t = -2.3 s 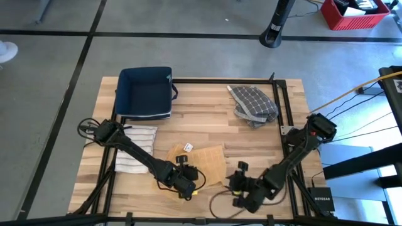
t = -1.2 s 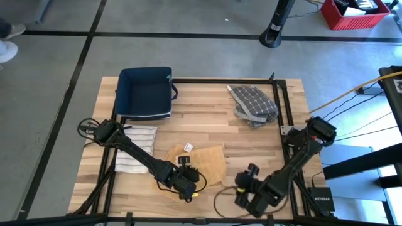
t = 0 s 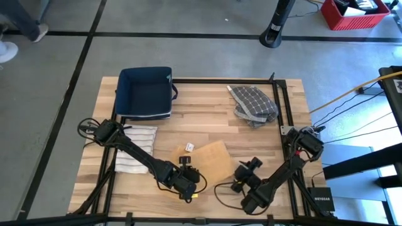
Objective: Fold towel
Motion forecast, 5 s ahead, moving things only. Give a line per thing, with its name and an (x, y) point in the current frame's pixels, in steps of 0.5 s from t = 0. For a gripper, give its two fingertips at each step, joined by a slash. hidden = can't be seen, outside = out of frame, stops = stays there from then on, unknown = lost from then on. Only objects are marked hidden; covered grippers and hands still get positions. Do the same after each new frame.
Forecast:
robot's left gripper: (195, 174)/(195, 180) (195, 174)/(195, 180) (206, 177)/(206, 183) (197, 171)/(197, 177) (199, 172)/(200, 178) (186, 175)/(187, 181) (197, 165)/(198, 171) (190, 176)/(190, 182) (188, 180)/(188, 186) stops
robot's right gripper: (233, 168)/(239, 161) (240, 176)/(243, 167) (233, 176)/(238, 167) (234, 179)/(237, 170) (230, 183)/(234, 174) (229, 189)/(231, 179) (238, 171)/(243, 163) (235, 159)/(240, 152) (234, 162)/(238, 156) (227, 164)/(231, 159) (226, 160)/(227, 160)

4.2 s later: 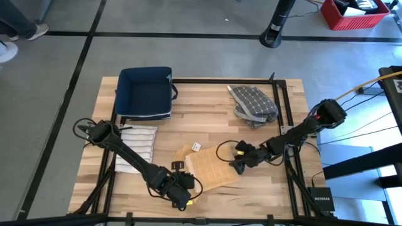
orange towel: (213, 168) (210, 169) (208, 169) (205, 169) (204, 169) stops
robot's left gripper: (188, 180)/(188, 187) (188, 181)/(188, 187) (187, 180)/(187, 186) (191, 165)/(192, 171) (199, 141)/(199, 151) (210, 137)/(210, 144) (212, 142)/(211, 150) (212, 152)/(210, 159) (214, 149)/(212, 156) (211, 137)/(210, 144) (215, 141)/(213, 147)
robot's right gripper: (229, 165)/(233, 159) (226, 164)/(229, 159) (225, 161)/(225, 161) (219, 161)/(219, 160) (219, 159)/(219, 159) (219, 157)/(219, 157) stops

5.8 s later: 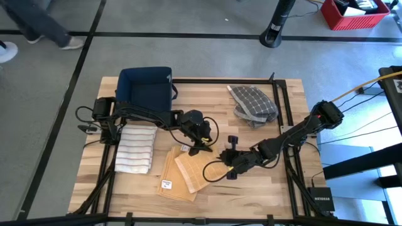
robot's left gripper: (214, 146)/(212, 152) (213, 138)/(211, 144) (214, 133)/(212, 142) (215, 145)/(211, 154) (215, 143)/(213, 152) (214, 149)/(210, 156) (216, 149)/(212, 157) (216, 152)/(212, 159) (214, 156)/(214, 157) stops
robot's right gripper: (217, 156)/(217, 156) (217, 158)/(217, 157) (217, 158)/(217, 158) (216, 158)/(216, 158) (215, 160)/(215, 159) (216, 158)/(216, 158) (216, 158)/(216, 158) (217, 155)/(217, 155) (216, 156)/(216, 153) (236, 169)/(236, 159) (233, 176)/(234, 168)

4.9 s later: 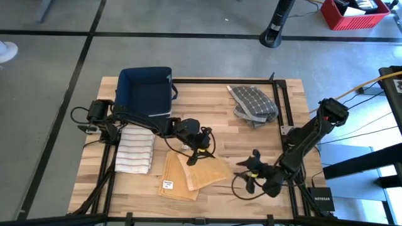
orange towel: (204, 168) (204, 168) (205, 167) (206, 167) (204, 171) (195, 188) (187, 197) (185, 175) (184, 170) (185, 167) (184, 166)
robot's left gripper: (215, 158)/(215, 158) (215, 157)/(215, 158) (215, 157)/(215, 158) (216, 157)/(216, 158) (199, 166)/(199, 166) (184, 182)/(184, 182) (181, 180)/(181, 180) (178, 158)/(178, 158) (179, 151)/(182, 155) (177, 146)/(182, 152) (177, 146)/(181, 152)
robot's right gripper: (234, 173)/(236, 164) (227, 176)/(230, 165) (226, 172)/(226, 171) (225, 170)/(225, 169) (224, 167)/(224, 166) (211, 188)/(211, 187) (205, 181)/(205, 180) (203, 160)/(203, 160) (205, 159)/(205, 154) (219, 158)/(219, 150) (215, 167)/(216, 159)

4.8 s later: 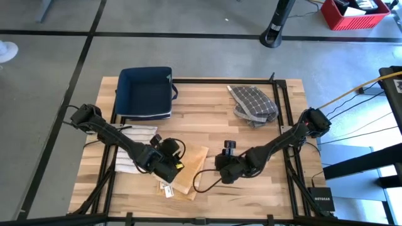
orange towel: (185, 166) (184, 164) (182, 162) (177, 163) (173, 164) stops
grey checked towel: (254, 105) (254, 105) (254, 105) (254, 105) (254, 105) (254, 105) (254, 105) (251, 107) (243, 116) (221, 146) (217, 156)
robot's left gripper: (176, 146)/(180, 152) (171, 144)/(175, 150) (179, 166)/(182, 172) (175, 170)/(178, 175) (174, 158)/(177, 164) (187, 150)/(190, 156) (187, 151)/(190, 157) (187, 151)/(190, 157) (187, 151)/(190, 157) (192, 153)/(194, 159) (209, 140)/(210, 149)
robot's right gripper: (217, 163)/(218, 156) (211, 170)/(212, 162) (201, 171)/(203, 164) (198, 165)/(199, 158) (188, 161)/(189, 153) (227, 139)/(229, 132) (248, 118)/(252, 112) (251, 113)/(251, 112) (238, 131)/(238, 131) (228, 151)/(228, 151) (226, 145)/(226, 144)

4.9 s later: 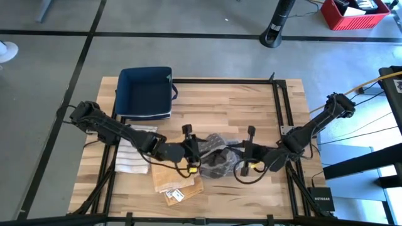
robot's left gripper: (209, 141)/(210, 150) (209, 152)/(209, 161) (210, 143)/(212, 151) (209, 146)/(210, 153) (196, 141)/(198, 148) (192, 151)/(192, 152) (195, 158)/(195, 158) (198, 157)/(198, 157) (198, 157)/(198, 157) (199, 158)/(199, 158) (205, 143)/(206, 143)
robot's right gripper: (226, 146)/(226, 146) (224, 146)/(224, 146) (224, 145)/(224, 145) (224, 145)/(224, 145) (224, 145)/(224, 144) (223, 146)/(223, 145) (242, 158)/(245, 151) (225, 168)/(226, 159) (203, 178)/(202, 169) (204, 158)/(205, 153) (216, 172)/(216, 171)

